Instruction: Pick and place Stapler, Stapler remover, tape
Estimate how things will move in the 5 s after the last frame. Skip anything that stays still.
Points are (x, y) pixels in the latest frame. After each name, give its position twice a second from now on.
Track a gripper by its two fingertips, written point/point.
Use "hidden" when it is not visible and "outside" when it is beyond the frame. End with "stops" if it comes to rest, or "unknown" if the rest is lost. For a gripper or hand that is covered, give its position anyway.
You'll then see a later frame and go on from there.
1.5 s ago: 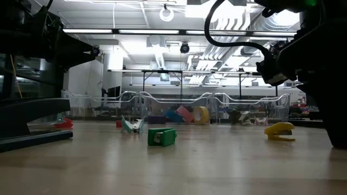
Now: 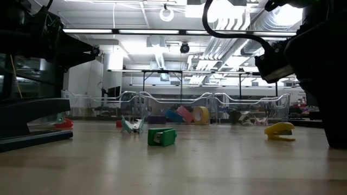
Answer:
small red stapler: hidden hidden hidden hidden (344, 140) (344, 140) (331, 137) (301, 129) (198, 56) (168, 31) (165, 29)
robot's left gripper: (95, 59)/(92, 50) (95, 58)/(92, 50) (95, 58)/(92, 50) (95, 58)/(92, 50) (95, 58)/(92, 50) (95, 58)/(92, 50) (95, 59)/(92, 50) (95, 58)/(92, 50) (95, 58)/(92, 50) (94, 58)/(95, 50) (97, 51)/(96, 39)
robot's right gripper: (336, 155)/(337, 154) (343, 156)/(341, 154) outside/(344, 154) outside outside outside/(342, 152) (341, 156)/(335, 153) (285, 133)/(285, 134) (188, 55)/(190, 60) (159, 27)/(161, 31) (157, 24)/(158, 27)

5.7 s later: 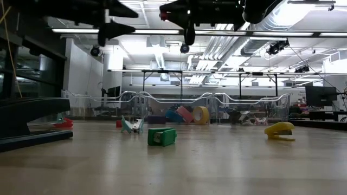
small red stapler: (166, 15) (168, 4) (167, 4) (166, 4) (166, 4) (166, 5) (164, 9) (143, 48) (123, 76) (111, 103) (111, 118)
robot's left gripper: (137, 29)/(140, 16) (163, 16)/(166, 0) (164, 14)/outside (165, 10)/outside (166, 7)/(167, 4) (166, 7)/(167, 4) (165, 15)/(165, 12) (143, 51)/(145, 50) (120, 77)/(122, 77) (110, 101)/(112, 101) (107, 105)/(115, 104)
robot's right gripper: (160, 10)/(160, 14) outside outside outside/(161, 0) outside/(161, 1) outside/(161, 5) outside/(162, 12) (169, 14)/(170, 25) (170, 18)/(170, 30) (170, 25)/(171, 36) (170, 26)/(171, 37)

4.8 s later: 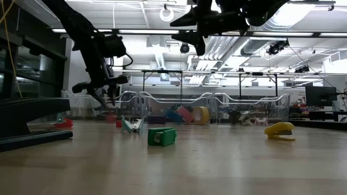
small red stapler: (63, 123) (63, 123) (63, 123) (63, 123) (63, 123) (63, 123) (63, 123) (62, 123) (82, 109) (105, 89) (111, 89)
robot's left gripper: (107, 105)/(114, 104) (105, 97)/(113, 95) (95, 86)/(102, 84) (72, 90)/(79, 88) (63, 102)/(71, 102) (63, 113)/(70, 113) (57, 119)/(63, 121) (55, 122)/(59, 123) (68, 115)/(70, 115) (110, 80)/(113, 81) (102, 85)/(105, 85)
robot's right gripper: (170, 25)/(171, 36) (172, 28)/(173, 38) (197, 39)/(199, 47) (219, 56)/(220, 63) stops

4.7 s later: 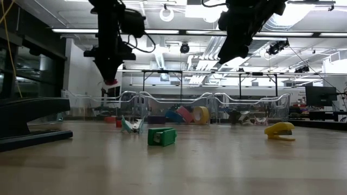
small red stapler: (111, 82) (111, 93) (113, 103) (116, 113) (117, 118) stops
clear plastic bin: (101, 107) (101, 107) (101, 107) (102, 107) (102, 107) (101, 107) (96, 106) stops
robot's left gripper: (107, 82)/(109, 82) (102, 91)/(105, 91) (112, 106)/(115, 106) (113, 112)/(117, 112) (113, 109)/(119, 109) (124, 91)/(127, 89) (128, 89)/(129, 87) (132, 86)/(129, 88) (134, 75)/(130, 74) (131, 84)/(123, 83) (128, 107)/(112, 105)

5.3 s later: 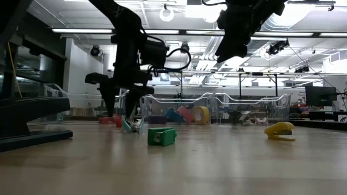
small red stapler: (120, 124) (120, 124) (122, 124) (122, 124) (120, 124) (120, 113) (127, 92) (122, 88) (112, 89) (107, 93) (94, 110)
robot's left gripper: (126, 117)/(111, 115) (129, 121)/(117, 121) (127, 121)/(119, 121) (128, 125)/(119, 124) (123, 128)/(120, 128) (122, 109)/(121, 109) (125, 92)/(125, 92) (120, 89)/(121, 89) (109, 89)/(111, 90) (104, 94)/(106, 94) (88, 114)/(91, 115)

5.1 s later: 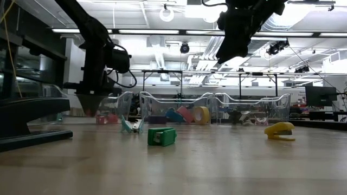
small red stapler: (91, 114) (89, 117) (86, 120) stops
robot's left gripper: (86, 115)/(90, 116) (92, 104)/(100, 105) (97, 85)/(105, 83) (86, 75)/(95, 73) (55, 73)/(67, 72) outside/(14, 91) outside outside outside outside outside

